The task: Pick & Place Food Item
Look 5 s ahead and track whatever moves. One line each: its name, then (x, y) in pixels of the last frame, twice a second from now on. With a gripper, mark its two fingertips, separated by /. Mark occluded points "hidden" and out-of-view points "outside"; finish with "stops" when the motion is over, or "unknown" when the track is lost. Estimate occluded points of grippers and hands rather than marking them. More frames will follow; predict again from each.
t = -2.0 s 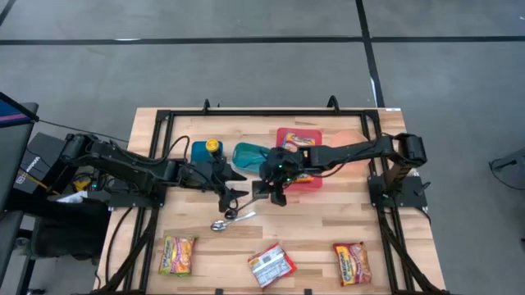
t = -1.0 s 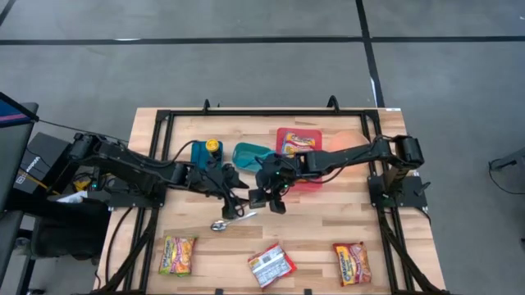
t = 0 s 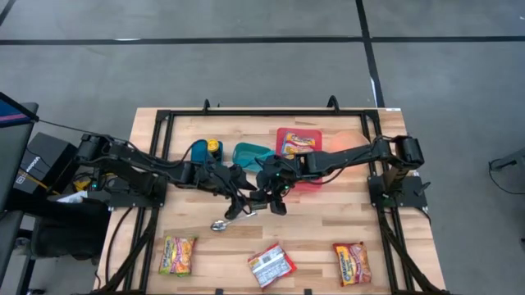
black bottle: (258, 200) (260, 201) (261, 201) (261, 200) (261, 200) (261, 200) (261, 200) (261, 200) (260, 199) (260, 198) (247, 191)
robot's right gripper: (258, 203)/(258, 198) (259, 203)/(258, 198) (260, 204)/(259, 199) (260, 204)/(259, 199) (260, 204)/(259, 199) (260, 204)/(259, 199) (260, 204)/(259, 199) (260, 204)/(259, 199) (261, 205)/(260, 195) (270, 206)/(268, 194) (282, 192)/(281, 179)

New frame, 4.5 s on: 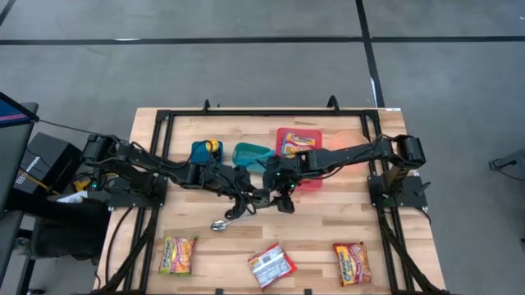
black bottle: (260, 198) (247, 191) (234, 183) (221, 175) (207, 160) (199, 151) (200, 152) (201, 153) (201, 155) stops
robot's left gripper: (261, 193)/(261, 199) (258, 194)/(259, 200) (250, 192)/(251, 198) (221, 172)/(224, 177) (204, 153)/(209, 156) (195, 146)/(201, 148) (194, 145)/(200, 147) (195, 149)/(201, 150) (197, 152)/(203, 153) stops
robot's right gripper: (270, 206)/(268, 194) (282, 192)/(281, 179) (287, 174)/(289, 161) (292, 163)/(297, 150) stops

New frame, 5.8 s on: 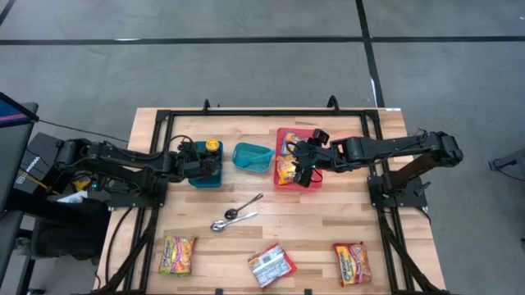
robot's left gripper: (198, 153)/(206, 155) (198, 153)/(206, 155) (198, 152)/(206, 154) (199, 151)/(206, 153) (199, 151)/(206, 153) (215, 160)/(219, 164) (222, 186)/(224, 191) (220, 208)/(223, 212) (220, 217)/(225, 219) (224, 216)/(228, 218) (220, 219)/(226, 220)

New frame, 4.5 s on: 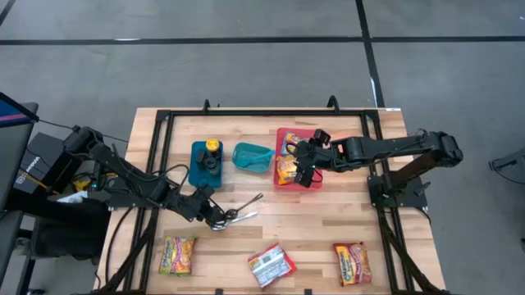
black spoon: (244, 206) (244, 206) (244, 206) (244, 206) (245, 206) (246, 205) (248, 205) (249, 204) (251, 204) (255, 204) (259, 203)
robot's left gripper: (224, 216)/(228, 218) (220, 219)/(226, 220) (220, 214)/(226, 214) (224, 218)/(230, 218) (227, 217)/(233, 216) (230, 216)/(235, 215) (232, 214)/(233, 214) (233, 213)/(233, 213) (234, 213)/(234, 213) (236, 216)/(236, 216) (242, 211)/(242, 211)
robot's right gripper: (295, 162)/(300, 150) (297, 157)/(304, 145) (296, 154)/(303, 142) (295, 152)/(302, 140) (295, 152)/(302, 140) (295, 152)/(301, 140) (295, 152)/(301, 140) (295, 152)/(301, 140) (295, 152)/(301, 140) (297, 150)/(303, 138) (296, 145)/(303, 134)

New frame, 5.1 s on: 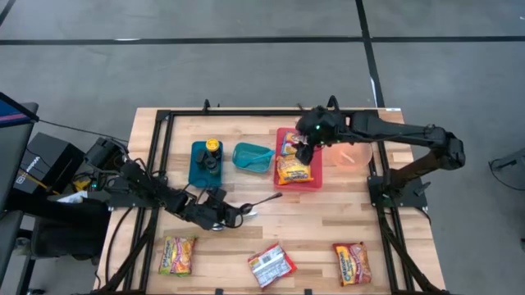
black spoon: (260, 203) (263, 200) (264, 196) (266, 193) (268, 191) (269, 188) stops
robot's left gripper: (243, 211)/(243, 211) (246, 207)/(246, 207) (247, 203)/(248, 203) (252, 198)/(252, 198) (254, 196)/(254, 196) stops
robot's right gripper: (293, 146)/(299, 135) (277, 155)/(278, 144) (284, 154)/(284, 145) (294, 161)/(294, 155) (287, 176)/(288, 169) (286, 176)/(286, 169) (285, 178)/(285, 171) (282, 178)/(282, 173) (275, 181)/(276, 178) (279, 179)/(280, 177) (280, 179)/(280, 177)

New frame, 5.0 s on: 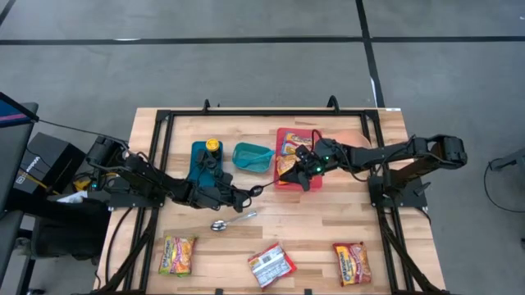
black spoon: (269, 184) (269, 184) (269, 183) (269, 182) (271, 170) (273, 153) (266, 147) (258, 150) stops
robot's right gripper: (280, 179)/(280, 177) (280, 179)/(280, 178) (280, 178)/(280, 178) (281, 175)/(281, 175) (284, 167)/(284, 167) (286, 148)/(286, 148) (280, 140)/(280, 140) (266, 146)/(266, 146) (264, 145)/(264, 145) (262, 148)/(262, 148) (263, 150)/(264, 150)

